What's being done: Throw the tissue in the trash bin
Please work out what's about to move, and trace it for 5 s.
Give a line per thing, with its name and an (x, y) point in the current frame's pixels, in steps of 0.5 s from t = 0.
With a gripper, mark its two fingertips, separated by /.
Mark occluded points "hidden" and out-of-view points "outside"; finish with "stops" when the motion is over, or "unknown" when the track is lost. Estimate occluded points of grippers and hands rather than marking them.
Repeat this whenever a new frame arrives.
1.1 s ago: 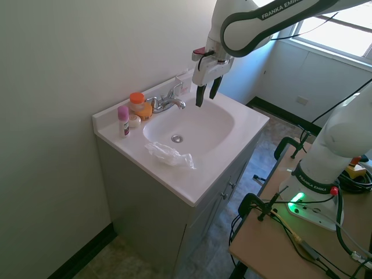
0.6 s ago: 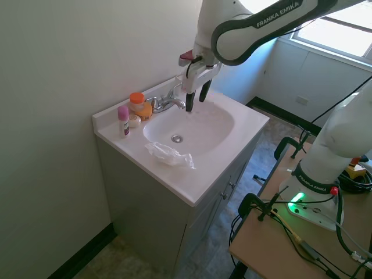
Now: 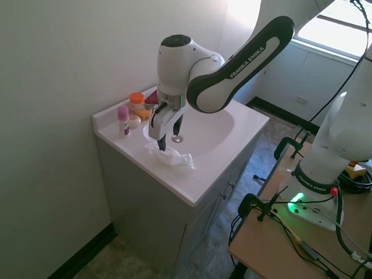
crumpled white tissue: (170, 156) (177, 157) (179, 158) (180, 154) (179, 132) (203, 74) (244, 54) (243, 83) (235, 94) hidden hidden
white robot gripper with black fingers: (163, 151)/(176, 135) (164, 163)/(177, 147) (167, 162)/(179, 148) (170, 157)/(177, 145) (174, 133)/(177, 129) (199, 74)/(201, 72) (240, 50)/(243, 49) (239, 78)/(242, 78) (231, 89)/(235, 89) (228, 90)/(233, 91) (225, 90)/(232, 93)

